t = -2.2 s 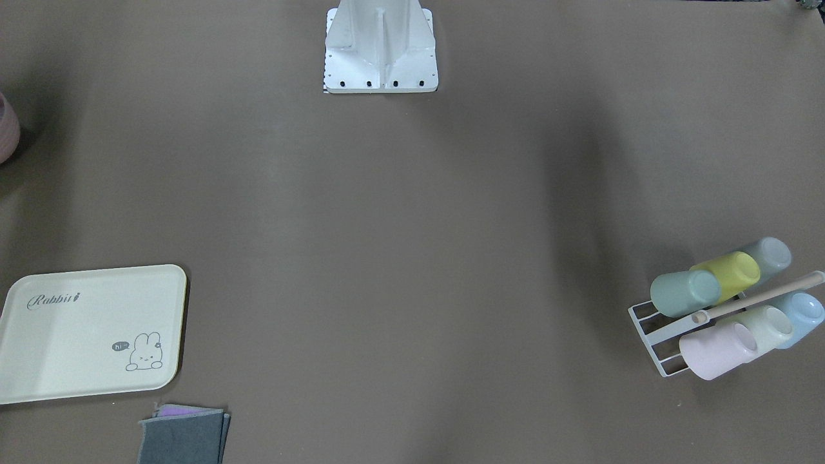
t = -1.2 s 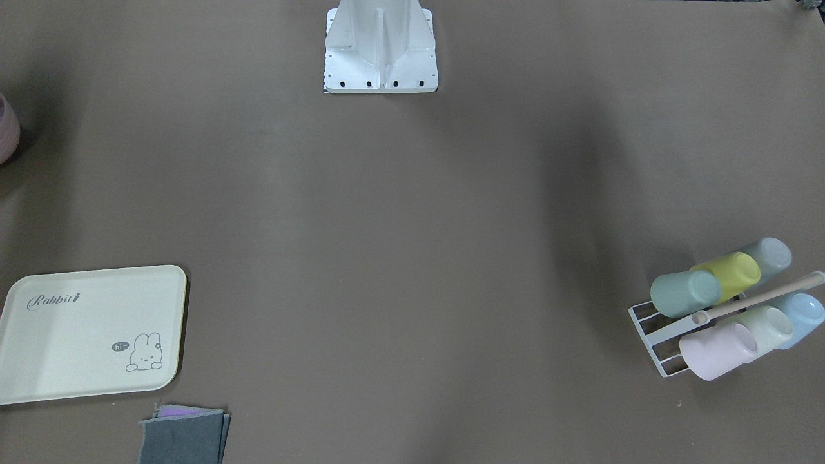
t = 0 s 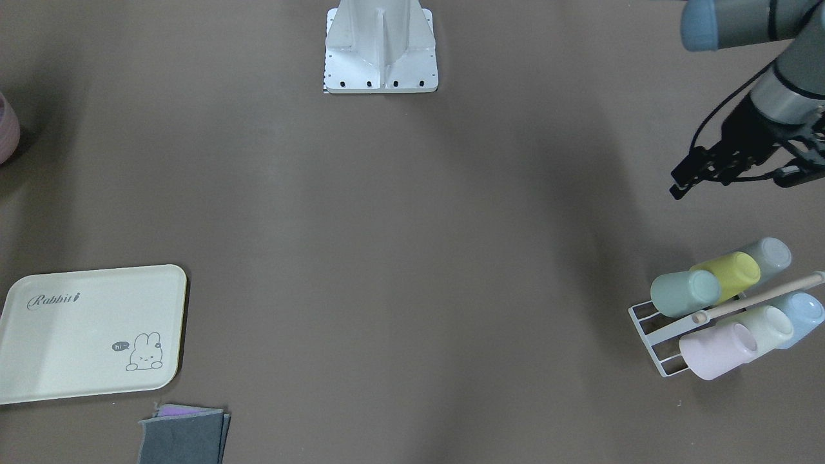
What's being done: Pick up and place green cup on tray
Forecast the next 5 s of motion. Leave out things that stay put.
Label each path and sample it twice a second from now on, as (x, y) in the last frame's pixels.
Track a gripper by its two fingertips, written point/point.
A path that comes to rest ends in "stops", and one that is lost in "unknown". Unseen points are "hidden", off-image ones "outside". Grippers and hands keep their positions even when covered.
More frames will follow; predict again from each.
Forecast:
robot's left gripper: (722, 182)/(678, 194) (649, 182)/(605, 197) (650, 184)/(605, 201) (656, 189)/(613, 208) (664, 220)/(624, 236) (669, 228)/(625, 242) (652, 247)/(610, 257) (646, 251)/(599, 259) (657, 236)/(604, 245) (656, 236)/(612, 244) (640, 241)/(623, 243)
robot's right gripper: outside outside outside (18, 294)/outside (25, 299)/outside (24, 300)/outside (21, 303)/outside (16, 305)/outside (16, 306)/outside (14, 307)/outside (9, 311)/(5, 311)

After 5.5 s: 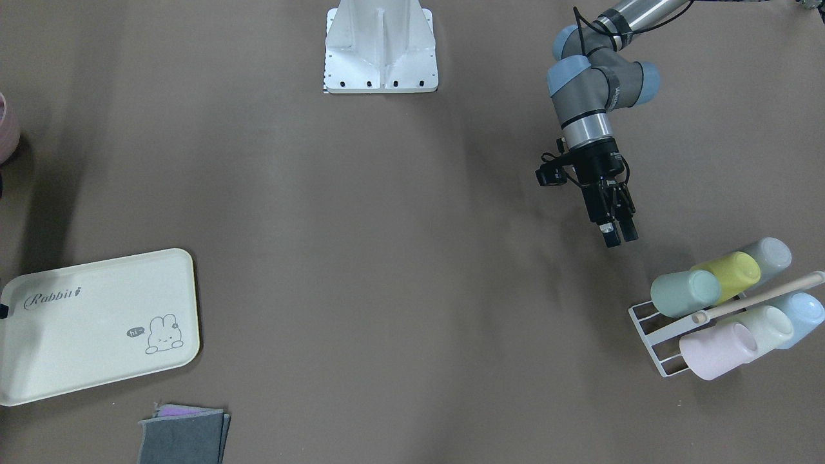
cream rabbit tray: (98, 324) (89, 321) (88, 297) (155, 281) (239, 269) (309, 252) (376, 234) (395, 229) (387, 233) (379, 243) (380, 260)
robot's left gripper: (616, 246)/(632, 241) (622, 258)/(654, 247) (642, 277)/(675, 262) (644, 283)/(680, 269) (652, 298)/(689, 282) (653, 304)/(690, 289) (660, 307)/(695, 292) (661, 307)/(695, 293) (661, 308)/(692, 296) (661, 307)/(691, 295) (667, 304)/(699, 293)
robot's right gripper: (8, 310)/(5, 311) outside outside outside (123, 239)/(121, 240) (257, 220)/(255, 221) (307, 210)/(305, 210) (310, 210)/(308, 211) (301, 212)/(299, 213) (294, 217)/(293, 218) (293, 243)/(291, 244)

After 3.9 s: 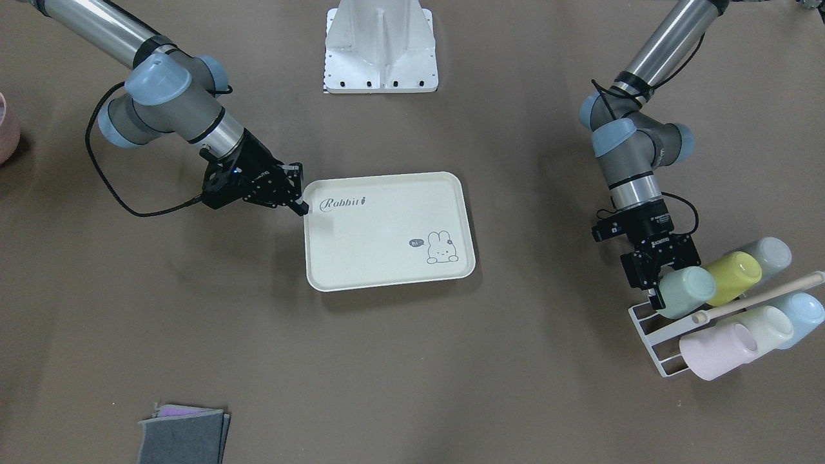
cream rabbit tray: (389, 231) (382, 241) (378, 254) (384, 275) (387, 282) stops
green cup: (683, 291) (685, 289) (692, 285) (710, 279) (725, 268) (733, 257) (728, 251) (685, 247) (603, 247) (521, 247) (460, 248)
robot's left gripper: (661, 308)/(693, 295) (661, 308)/(691, 296) (663, 304)/(695, 293) (682, 297)/(715, 286) (697, 284)/(730, 276) (711, 271)/(740, 266) (708, 264)/(710, 265) (683, 257)/(654, 258) (611, 257)/(570, 253) (528, 266)/(490, 253) (467, 264)/(431, 247)
robot's right gripper: (304, 211)/(302, 212) (296, 214)/(294, 215) (290, 235)/(288, 236) (299, 255)/(297, 255) (301, 256)/(300, 257) (310, 252)/(292, 259) (298, 251)/(262, 264) (239, 226)/(200, 236) (123, 202)/(66, 213) outside outside

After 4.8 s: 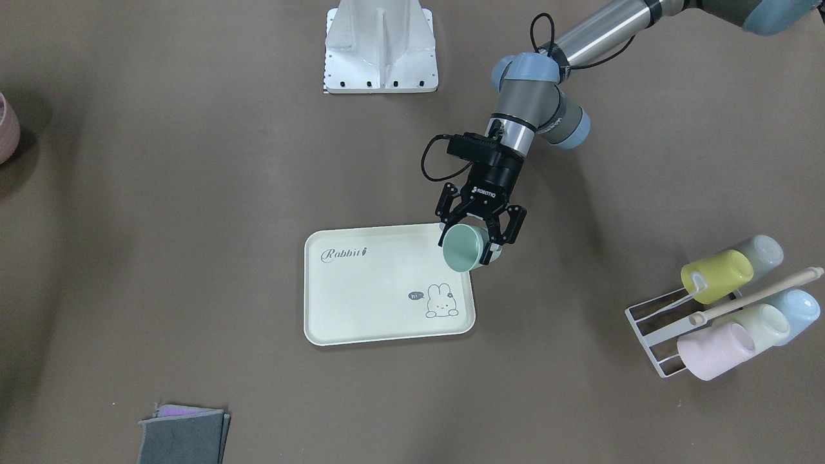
green cup: (469, 247) (441, 250) (412, 253) (389, 255) (383, 254) (382, 257) (391, 267) (394, 281) (390, 296) stops
robot's left gripper: (483, 263)/(446, 247) (441, 269)/(405, 252) (411, 273)/(375, 255) (402, 269)/(366, 253) (399, 268)/(363, 252) (397, 272)/(360, 256) (411, 283)/(372, 270) (416, 287)/(376, 275) (418, 287)/(375, 273) (417, 286)/(374, 273) (419, 274)/(371, 258)

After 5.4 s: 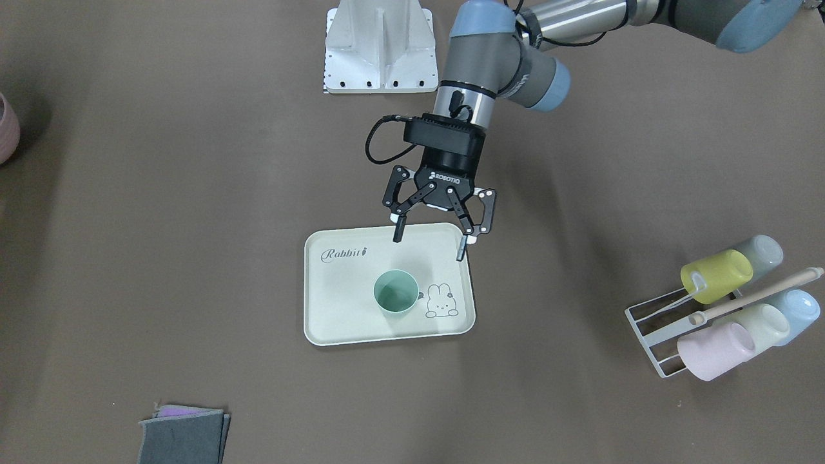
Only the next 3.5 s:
robot's left gripper: (456, 259)/(399, 242) (598, 275)/(530, 257) (752, 285)/(676, 267) outside outside outside outside outside

